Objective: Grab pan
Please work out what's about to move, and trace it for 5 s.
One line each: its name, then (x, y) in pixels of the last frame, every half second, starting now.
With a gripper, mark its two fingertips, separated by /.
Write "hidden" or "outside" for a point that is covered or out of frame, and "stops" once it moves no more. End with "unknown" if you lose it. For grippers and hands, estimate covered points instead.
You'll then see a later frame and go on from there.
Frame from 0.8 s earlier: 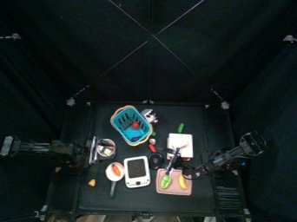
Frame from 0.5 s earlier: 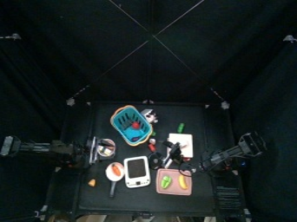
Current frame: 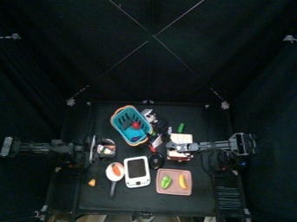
robot's left gripper: (114, 145)/(112, 156) (114, 145)/(113, 156) (112, 150)/(112, 160) (112, 154)/(111, 164) (113, 152)/(112, 163) (114, 151)/(112, 163) (114, 155)/(112, 165) (119, 158)/(117, 168) (121, 160)/(119, 170) (122, 160)/(120, 170) (122, 162)/(121, 167)
robot's right gripper: (146, 133)/(153, 127) (143, 125)/(151, 119) (143, 124)/(151, 119) (136, 146)/(142, 139) (122, 164)/(128, 156) (118, 168)/(123, 160) (123, 164)/(128, 155) (132, 162)/(138, 153) (137, 162)/(144, 154) (138, 162)/(145, 154) (141, 163)/(148, 156)

